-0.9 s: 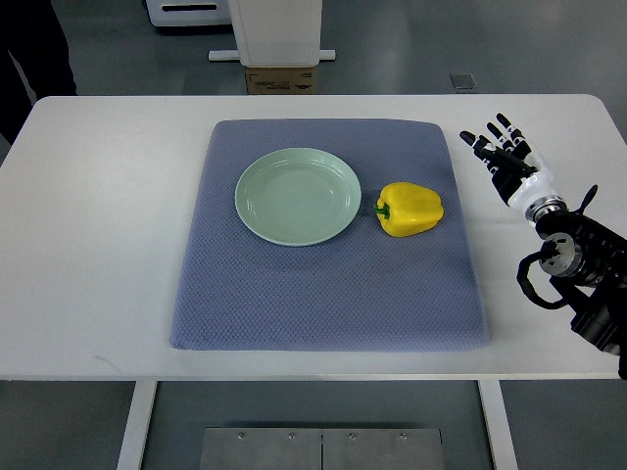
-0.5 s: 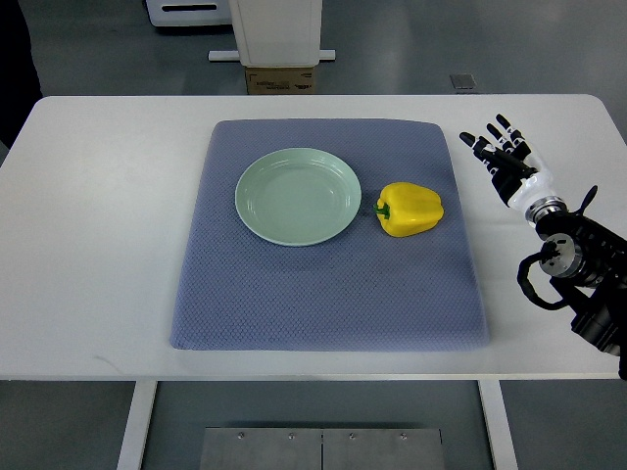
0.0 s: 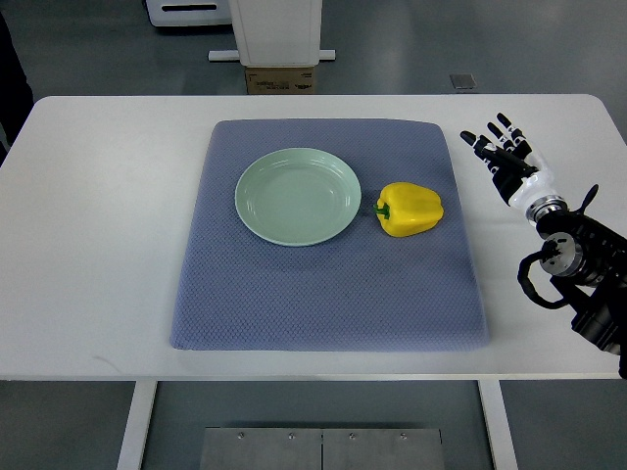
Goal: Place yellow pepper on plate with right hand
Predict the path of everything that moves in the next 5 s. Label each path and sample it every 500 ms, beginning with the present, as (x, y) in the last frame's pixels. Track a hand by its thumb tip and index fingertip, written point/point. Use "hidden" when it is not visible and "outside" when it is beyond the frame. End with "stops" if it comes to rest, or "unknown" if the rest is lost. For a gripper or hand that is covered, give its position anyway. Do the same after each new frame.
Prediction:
yellow bell pepper: (409, 209) (409, 209) (409, 209) (409, 209) (409, 209) (409, 209) (409, 209) (409, 209) (403, 207) (396, 204) (379, 190)
black and white robot hand: (462, 134)/(500, 115) (462, 138)/(499, 119) (462, 128)/(498, 105) (462, 117)/(498, 91) (449, 131)/(481, 79) (429, 174)/(445, 94) (411, 221)/(403, 135) (403, 243)/(382, 161) (398, 236)/(379, 170) (390, 227)/(373, 176) (372, 213)/(355, 161)

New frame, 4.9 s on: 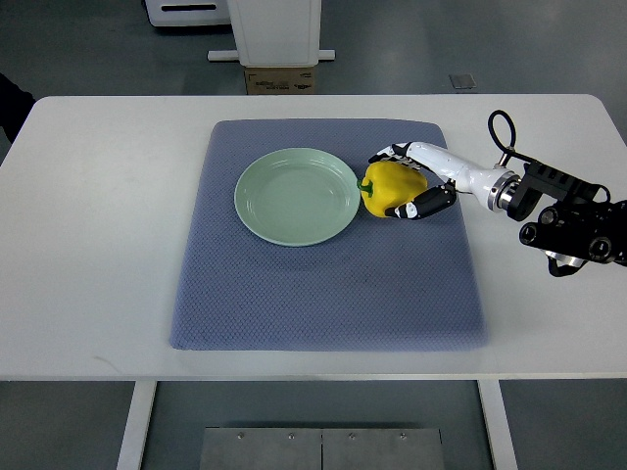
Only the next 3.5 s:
yellow bell pepper: (393, 189) (338, 191) (299, 198) (288, 204) stops
black and white robot hand: (386, 212)/(369, 161) (330, 216)/(312, 163) (292, 223)/(273, 170) (289, 235)/(269, 156) (297, 181)/(307, 94) (346, 136)/(382, 71) (417, 93)/(466, 64) (470, 104)/(512, 100)

